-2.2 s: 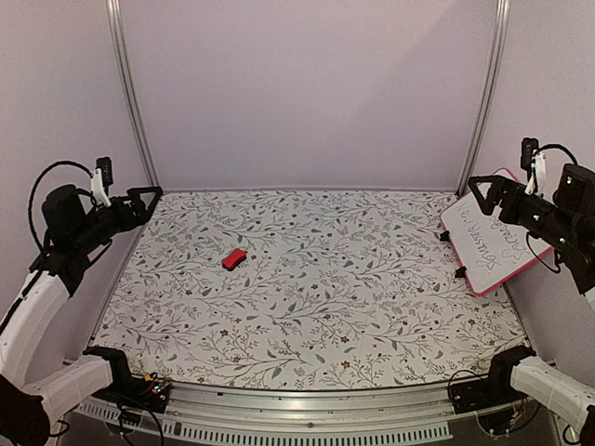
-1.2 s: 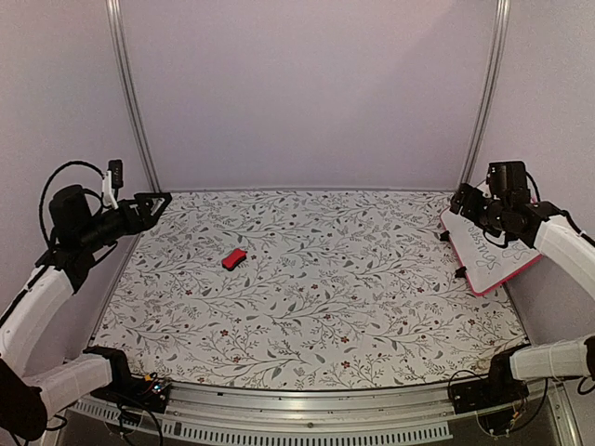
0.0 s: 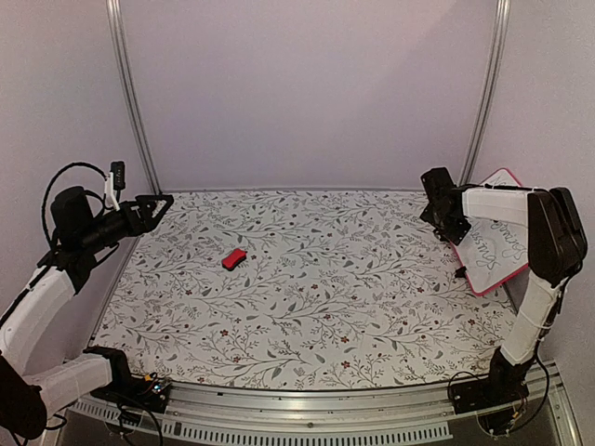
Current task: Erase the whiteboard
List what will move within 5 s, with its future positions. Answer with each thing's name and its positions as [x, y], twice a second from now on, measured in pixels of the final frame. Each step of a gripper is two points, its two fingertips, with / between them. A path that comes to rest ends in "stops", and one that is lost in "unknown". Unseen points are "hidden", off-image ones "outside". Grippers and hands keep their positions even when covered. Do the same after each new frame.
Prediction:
robot's right gripper: [435, 217]/[457, 234] [435, 225]/[454, 241] [435, 221]/[450, 235] [436, 227]/[449, 239] [438, 230]/[449, 240] [440, 228]/[448, 236] [441, 230]/[447, 236] [441, 232]/[446, 237] [442, 234]/[446, 238] [442, 235]/[444, 237] [440, 236]/[445, 242]

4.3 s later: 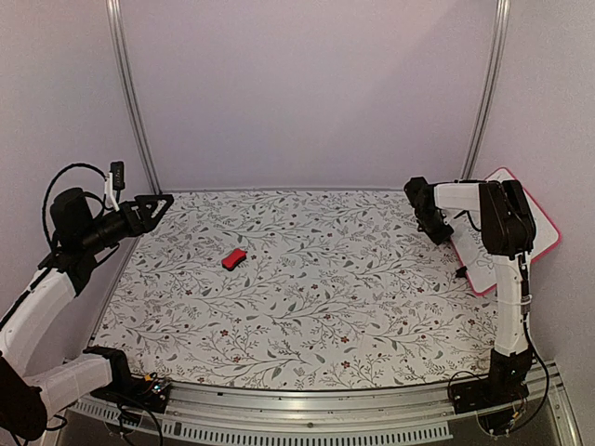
pink-framed whiteboard: [496, 230] [496, 230] [496, 230] [496, 230] [497, 229] [497, 229] [488, 226] [476, 223] [460, 219] [435, 216] [412, 212]
robot's right gripper: [443, 235]/[445, 237] [441, 238]/[443, 241] [439, 235]/[446, 243] [443, 229]/[450, 237] [445, 232]/[449, 237] [446, 234]/[448, 237] [441, 237]/[443, 239] [431, 242]/[433, 244] [408, 246]/[410, 247] [385, 250]/[388, 252] [368, 253]/[371, 255]

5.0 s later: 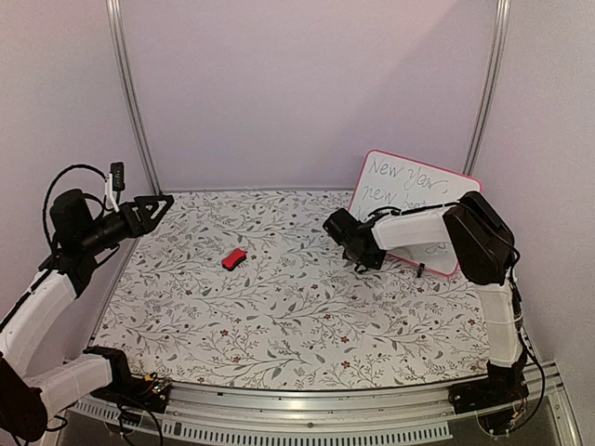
pink-framed whiteboard: [411, 212] [382, 209] [353, 208] [328, 208] [315, 208] stops
robot's left gripper: [157, 203]/[172, 199] [157, 203]/[172, 199] [157, 203]/[172, 199] [157, 203]/[172, 199] [157, 203]/[172, 199] [154, 205]/[170, 199] [167, 229]/[189, 222] [196, 254]/[225, 251] [212, 255]/[239, 254] [219, 256]/[242, 258] [226, 260]/[237, 261]
robot's right gripper: [366, 254]/[369, 255] [343, 258]/[345, 258] [320, 262]/[323, 262] [303, 266]/[306, 266] [298, 267]/[300, 267] [291, 272]/[304, 267] [285, 263]/[318, 251] [294, 257]/[330, 241] [311, 262]/[346, 245] [314, 260]/[350, 244] [315, 261]/[351, 245]

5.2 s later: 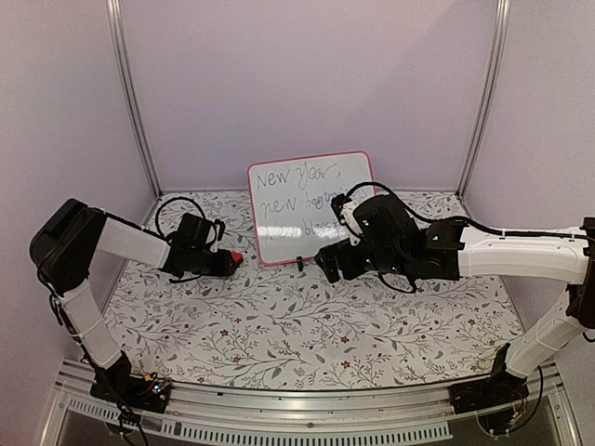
red eraser: [232, 261] [256, 281] [268, 308] [269, 308] [269, 308] [269, 308] [268, 308] [267, 309] [266, 310] [269, 300] [280, 272]
robot's left gripper: [222, 264]/[233, 265] [244, 278]/[257, 281] [278, 285]/[302, 298] [215, 248]/[250, 253] [186, 262]/[219, 259] [184, 270]/[215, 266] [185, 271]/[216, 267] [187, 272]/[218, 268] stops
robot's right gripper: [316, 261]/[352, 245] [324, 262]/[359, 243] [342, 267]/[374, 244] [300, 286]/[319, 252] [267, 302]/[271, 267] [263, 317]/[261, 290] [265, 322]/[264, 302] [264, 319]/[263, 306] [264, 319]/[263, 309] [267, 307]/[267, 298] [274, 280]/[276, 270]

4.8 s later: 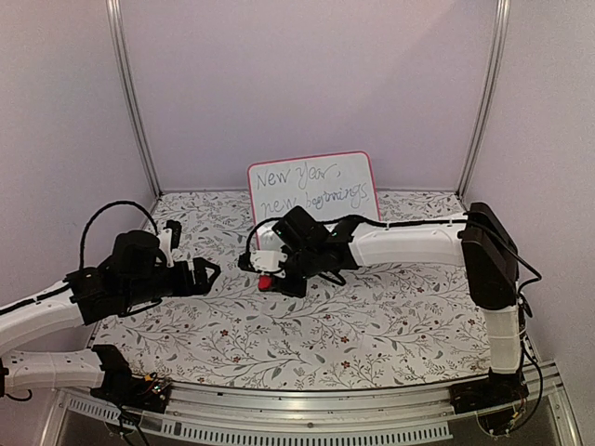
pink-framed whiteboard: [314, 208] [314, 208] [314, 208] [314, 208] [314, 208] [314, 208] [314, 208] [314, 208] [305, 216] [299, 230] [308, 247]
red eraser: [271, 283] [289, 258] [320, 230] [359, 209] [371, 203] [376, 200] [374, 202] [372, 204] [368, 207] [366, 211] [368, 214]
robot's left gripper: [188, 272]/[218, 269] [198, 268]/[230, 266] [244, 246]/[277, 244] [284, 255]/[316, 254] [293, 260]/[318, 257] [290, 265]/[311, 263] [291, 266]/[306, 265] [293, 265]/[297, 265] [288, 270]/[291, 270] [289, 299]/[292, 298] [294, 327]/[310, 322]
robot's right gripper: [270, 290]/[271, 281] [283, 265]/[286, 256] [319, 230]/[325, 221] [356, 216]/[365, 209] [369, 208]/[378, 202] [371, 208]/[379, 202] [370, 209]/[378, 204] [367, 211]/[376, 206] [365, 213]/[374, 207] [361, 217]/[369, 212] [364, 221]/[372, 216]

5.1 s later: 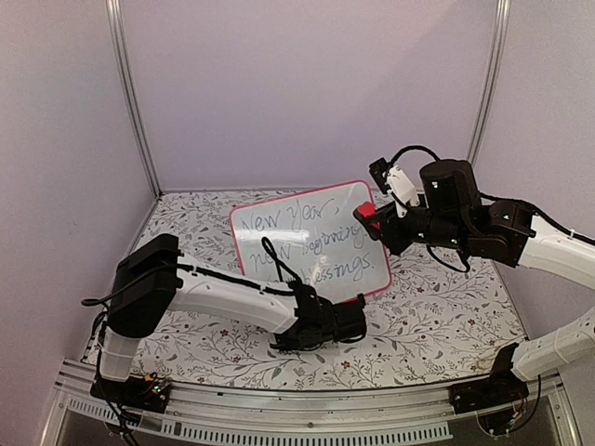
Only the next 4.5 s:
red eraser: [369, 215] [368, 207] [362, 208] [346, 214] [333, 219] [321, 223] [314, 221] [287, 220] [271, 225] [261, 221]
robot's left gripper: [286, 333]/[320, 323] [274, 329]/[320, 323] [180, 170]/[215, 152] [215, 166]/[241, 166] [236, 194]/[248, 194] [241, 202]/[246, 199] [250, 206]/[253, 204] [258, 207]/[259, 207] stops
robot's right gripper: [364, 222]/[372, 216] [364, 213]/[372, 208] [357, 216]/[364, 209] [340, 221]/[348, 215] [328, 228]/[335, 220] [316, 231]/[323, 224] [309, 230]/[317, 222] [284, 228]/[292, 222] [267, 232]/[276, 226] [258, 230]/[267, 224]

